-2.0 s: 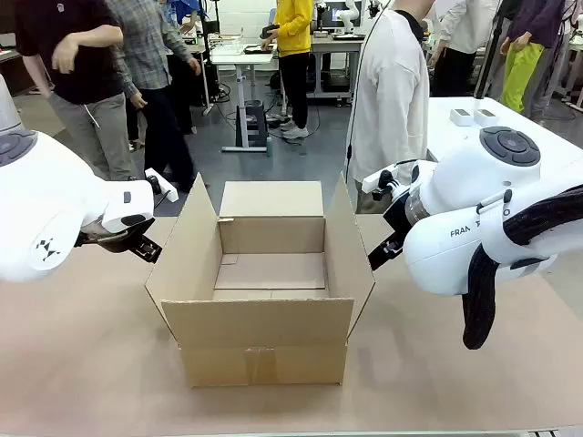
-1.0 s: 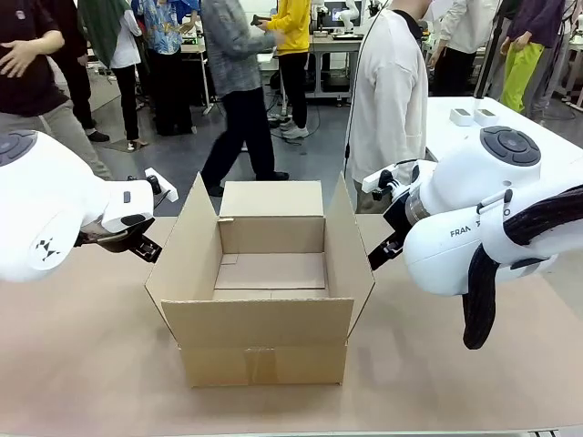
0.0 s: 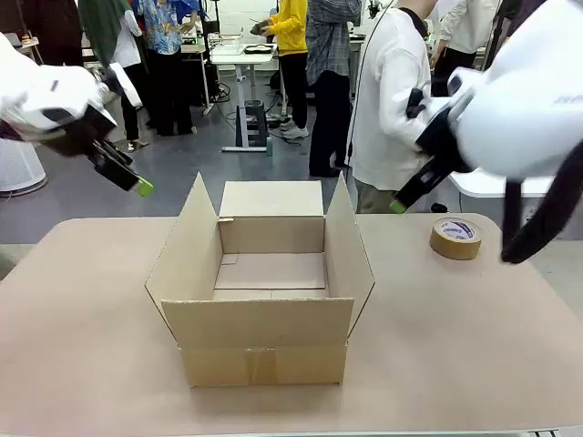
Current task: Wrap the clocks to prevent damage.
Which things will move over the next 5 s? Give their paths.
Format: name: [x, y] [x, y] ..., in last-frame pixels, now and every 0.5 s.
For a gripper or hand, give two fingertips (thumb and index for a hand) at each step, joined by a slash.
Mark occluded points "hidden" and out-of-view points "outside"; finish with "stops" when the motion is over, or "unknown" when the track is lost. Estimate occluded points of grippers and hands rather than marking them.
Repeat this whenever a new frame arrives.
small white clock: hidden hidden [461, 117] hidden hidden [499, 142] [499, 142] hidden [497, 142] hidden hidden
clear bubble wrap: hidden [506, 150] [506, 150] [506, 150] [506, 150] [506, 150] [506, 150] [510, 135] [499, 142] stops
hand on the left: outside outside outside outside [532, 143]/[538, 147] [556, 153]/[560, 161] [574, 162]/[579, 170] [574, 137]/[581, 141] [528, 163]/[537, 169] [531, 158]/[539, 163] [545, 144]/[552, 148]
hand on the right: outside outside outside outside outside outside outside [507, 111]/[521, 104] [470, 122]/[479, 120] [472, 124]/[481, 121] [483, 123]/[494, 119]
robot's left gripper: [149, 192]/[130, 167] [93, 172]/[101, 138] [31, 122]/[37, 91] outside/[7, 80] outside outside outside outside [18, 84]/[18, 84] [125, 113]/[125, 113] [156, 135]/[156, 135]
robot's right gripper: [422, 188]/[393, 211] [459, 138]/[460, 175] [476, 120]/[472, 145] [499, 110]/[504, 127] [527, 114]/[538, 124] [520, 128]/[522, 130] [520, 133]/[523, 136] [515, 139]/[515, 139] [428, 130]/[428, 130] [339, 162]/[338, 162] [330, 167]/[329, 167]

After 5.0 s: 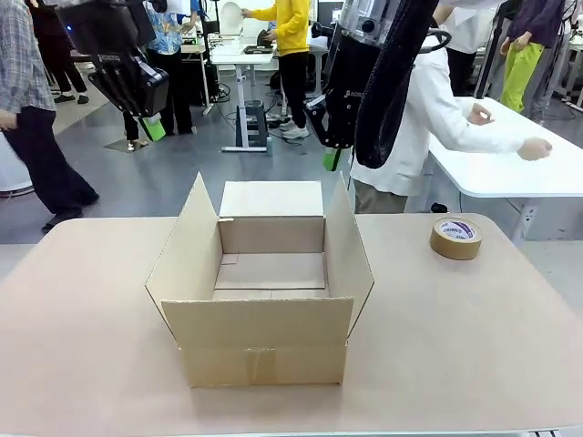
hand on the left: [545, 144]/[552, 148] [527, 138]/[537, 142] [511, 133]/[522, 137] [513, 139]/[523, 146] [527, 148]/[537, 157] outside [476, 127]/[489, 129] [474, 129]/[486, 130] [471, 131]/[484, 131] stops
hand on the right: [483, 123]/[494, 119] [479, 123]/[489, 118] [481, 124]/[492, 119] [501, 130]/[513, 128] [494, 128]/[504, 126] [480, 116]/[490, 115] outside outside outside outside outside
robot's left gripper: [156, 135]/[156, 135] [168, 162]/[168, 162] [195, 192]/[195, 192] [205, 212]/[205, 212] [168, 232]/[168, 232] [161, 253]/[161, 253] [164, 265]/[164, 265] [166, 270]/[166, 270] stops
robot's right gripper: [330, 167]/[329, 167] [334, 183]/[333, 183] [345, 217]/[345, 217] [351, 227]/[351, 227] [382, 240]/[382, 240] [383, 281]/[383, 281] [380, 281]/[379, 281] stops

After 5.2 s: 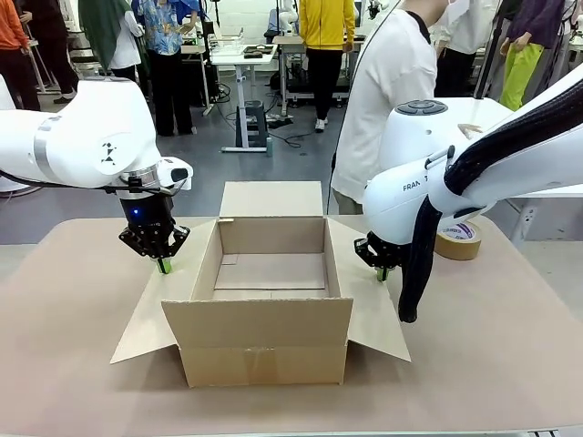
small white clock: hidden hidden hidden [362, 151] [314, 150] [279, 203] [272, 255] [275, 266] stops
small white clock: hidden hidden hidden [370, 126] [315, 116] [276, 203] [269, 280] [273, 291] stops
clear bubble wrap: hidden hidden hidden [365, 137] [314, 133] [276, 207] [270, 270] [274, 279] stops
hand on the left: [469, 131]/[482, 130] outside [379, 137]/[385, 144] [352, 123]/[358, 129] [297, 134]/[306, 143] [260, 196]/[251, 215] [252, 260]/[228, 280] outside outside outside outside
hand on the right: outside outside outside outside [329, 136]/[312, 155] [304, 190]/[315, 215] [289, 251]/[317, 276] outside outside outside outside
robot's left gripper: [166, 270]/[166, 270] [166, 270]/[166, 270] [166, 270]/[166, 270] [166, 270]/[166, 270] [166, 270]/[166, 270] [166, 270]/[166, 270] [166, 270]/[166, 270] [166, 270]/[166, 270] [166, 270]/[166, 270] [155, 238]/[155, 238] [54, 179]/[54, 179]
robot's right gripper: [381, 277]/[381, 277] [381, 277]/[381, 277] [381, 277]/[381, 277] [381, 277]/[381, 277] [381, 277]/[381, 277] [381, 277]/[381, 277] [381, 277]/[381, 277] [381, 277]/[381, 277] [381, 277]/[381, 277] [386, 251]/[386, 251] [490, 188]/[490, 188]

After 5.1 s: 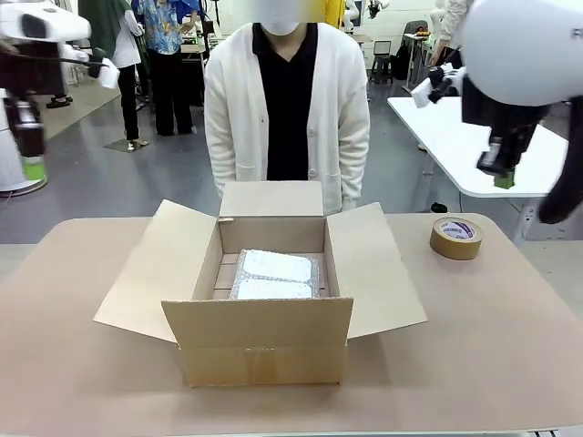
hand on the left: outside [232, 143]/[224, 151] [236, 262]/[209, 286] [239, 263]/[220, 296] [239, 259]/[221, 295] [235, 224]/[224, 248] [231, 197]/[228, 207] [233, 216]/[230, 224] outside outside outside
hand on the right: outside [335, 215]/[340, 225] [325, 200]/[322, 210] [321, 184]/[314, 183] [289, 229]/[310, 242] [273, 258]/[307, 284] [274, 263]/[307, 293] [276, 265]/[306, 293] [278, 266]/[305, 290] stops
robot's left gripper: [30, 178]/[30, 178] [11, 201]/[11, 200] [32, 215]/[33, 215] [33, 215]/[33, 215] [33, 215]/[33, 215] [33, 215]/[33, 215] [33, 215]/[33, 215] [33, 215]/[33, 215] [33, 215]/[33, 215] [36, 215]/[36, 214] [56, 223]/[56, 223]
robot's right gripper: [507, 185]/[506, 186] [517, 215]/[517, 215] [524, 235]/[524, 235] stops

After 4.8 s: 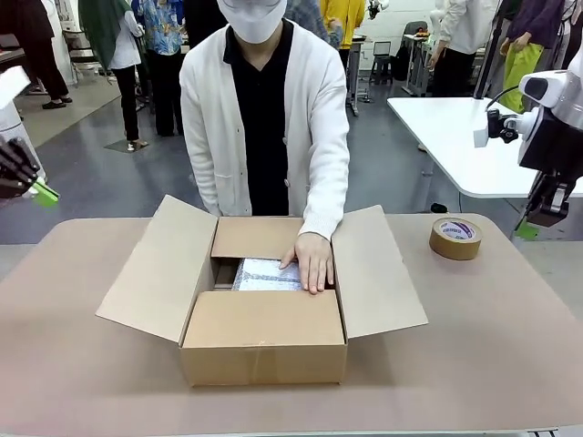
brown cardboard box: [265, 293] [265, 293] [265, 293] [265, 293] [265, 293] [269, 292] [283, 295] stops
hand on the right: [281, 268]/[305, 289] [282, 269]/[305, 290] [283, 270]/[306, 291] [283, 272]/[306, 291] [283, 273]/[306, 291] [285, 273]/[306, 291] [290, 274]/[305, 292] [292, 256]/[299, 271] [288, 186]/[278, 184] outside outside
robot's left gripper: [52, 203]/[52, 203] [75, 262]/[76, 262] [80, 269]/[80, 269] [115, 278]/[115, 278] [144, 275]/[145, 274] [175, 249]/[175, 249] [217, 272]/[217, 272] [231, 274]/[232, 274] stops

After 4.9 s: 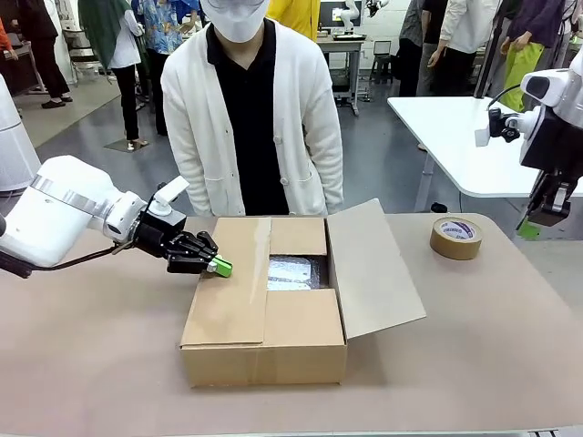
brown cardboard box: [284, 295] [284, 295] [284, 295] [284, 295] [284, 295] [284, 295] [283, 294] [276, 295] [267, 300] stops
hand on the right: outside outside outside outside outside outside outside outside outside [340, 207]/[344, 215] [412, 222]/[422, 229]
robot's right gripper: [526, 234]/[526, 234] [488, 240]/[488, 240] [471, 234]/[471, 234] [451, 253]/[451, 253] [418, 251]/[418, 252] [396, 281]/[397, 281] [379, 271]/[379, 271] [355, 254]/[355, 254] [322, 278]/[322, 278] [321, 276]/[321, 276] [319, 273]/[319, 273]

